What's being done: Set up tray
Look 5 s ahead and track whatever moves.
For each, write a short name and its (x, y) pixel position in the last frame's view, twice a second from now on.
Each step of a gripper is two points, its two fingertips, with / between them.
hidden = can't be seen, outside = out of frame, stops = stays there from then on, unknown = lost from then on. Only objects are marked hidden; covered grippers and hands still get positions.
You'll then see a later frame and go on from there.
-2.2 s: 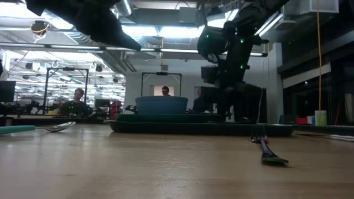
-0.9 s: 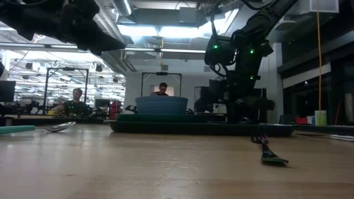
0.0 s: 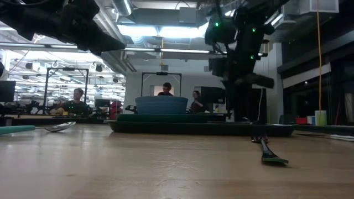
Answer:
iridescent metal fork: (266, 147) (266, 147) (266, 147) (266, 147) (266, 147) (266, 147) (266, 147) (266, 147) (266, 147) (270, 148) (274, 148)
robot's left gripper: (124, 46)/(124, 46) (124, 46)/(124, 46) (125, 32)/(125, 32) (107, 22)/(107, 22) (105, 20)/(105, 20) stops
robot's right gripper: (229, 110)/(229, 110) (215, 72)/(215, 72) (225, 52)/(225, 52) (240, 55)/(240, 55) (253, 57)/(254, 57) (251, 56)/(253, 57) (242, 71)/(253, 76) (252, 117)/(276, 118) (250, 127)/(276, 129) (250, 133)/(276, 134) (260, 145)/(286, 144)

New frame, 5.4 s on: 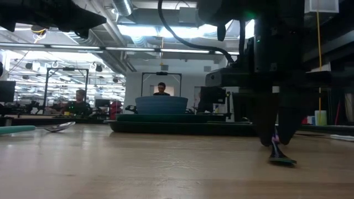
iridescent metal fork: (278, 149) (285, 148) (292, 148) (300, 147) (296, 147) (293, 139) (288, 115) (278, 84) (269, 78) (256, 79) (240, 77)
robot's left gripper: (105, 21)/(105, 20) (105, 21)/(105, 20) (105, 21)/(105, 20) (105, 21)/(105, 20) (105, 21)/(105, 20) (105, 21)/(105, 20) (105, 21)/(105, 20) (106, 26)/(106, 26) (105, 38)/(105, 38) (104, 41)/(104, 41) (106, 34)/(106, 34)
robot's right gripper: (268, 146)/(285, 144) (274, 145)/(281, 144) (279, 147)/(285, 146) (275, 147)/(284, 146) (275, 147)/(278, 146) (276, 146)/(277, 146) (262, 102)/(264, 102) (250, 60)/(250, 60) (260, 80)/(260, 81) (235, 66)/(236, 66) (230, 71)/(230, 71)

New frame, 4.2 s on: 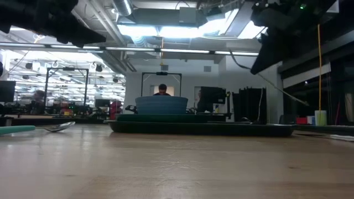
iridescent metal fork: (265, 80) (249, 78) (240, 78) (240, 84) (235, 96) (235, 105) (235, 115) (234, 120) stops
robot's left gripper: (105, 40)/(105, 40) (105, 40)/(105, 40) (106, 34)/(106, 34) stops
robot's right gripper: (252, 74)/(252, 74) (233, 70)/(233, 70) (235, 75)/(235, 75) (229, 79)/(230, 79) (230, 96)/(231, 96) (232, 109)/(232, 109) (229, 117)/(230, 117) (229, 117)/(230, 117) (230, 121)/(231, 121) stops

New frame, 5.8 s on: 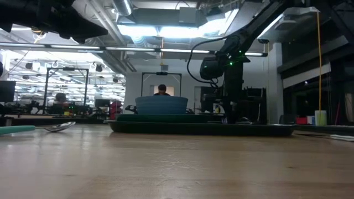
robot's left gripper: (107, 33)/(107, 32) (107, 33)/(107, 32) (107, 33)/(107, 32) (107, 34)/(107, 34) (103, 47)/(103, 47) (102, 55)/(102, 54) (103, 62)/(103, 62) (98, 74)/(96, 73) (84, 93)/(75, 90) (81, 109)/(75, 107) (73, 122)/(66, 121)
robot's right gripper: (231, 125)/(231, 125) (229, 125)/(233, 125) (227, 122)/(232, 122) (225, 98)/(229, 99) (225, 80)/(226, 80) (209, 77)/(210, 77) stops

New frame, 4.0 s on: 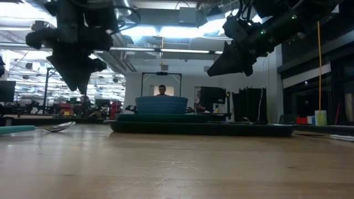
spoon with teal handle: (32, 128) (32, 128) (32, 128) (32, 128) (31, 128) (31, 128) (31, 129) (45, 128) (91, 120) (90, 116) (72, 127)
robot's left gripper: (84, 93)/(75, 90) (81, 109)/(75, 107) (73, 122)/(66, 121) (72, 126)/(64, 125) (76, 126)/(69, 125) (76, 127)/(71, 125) (75, 126)/(71, 126) (66, 124)/(65, 124) (74, 102)/(74, 102) (82, 77)/(81, 77) (81, 80)/(81, 80)

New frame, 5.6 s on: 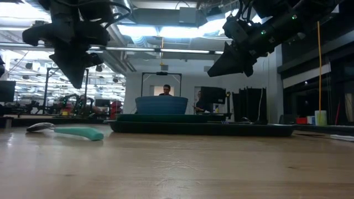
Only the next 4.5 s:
spoon with teal handle: (65, 131) (65, 131) (65, 131) (65, 131) (65, 131) (65, 128) (66, 120) (66, 113) (116, 66) (150, 43)
robot's left gripper: (79, 88)/(79, 88) (76, 92)/(76, 92) (80, 90)/(74, 89) (78, 87)/(63, 85) (59, 124)/(42, 125) (55, 134)/(39, 135) (45, 137)/(42, 137) (54, 118)/(54, 118) (107, 74)/(107, 74) (149, 49)/(149, 49)
robot's right gripper: (208, 74)/(209, 75) (208, 74)/(209, 75) (208, 74)/(209, 75) (208, 74)/(209, 75) (208, 74)/(209, 75) (208, 74)/(209, 75) (208, 74)/(209, 75) (208, 74)/(209, 75) (206, 72)/(207, 73) (205, 48)/(206, 49)

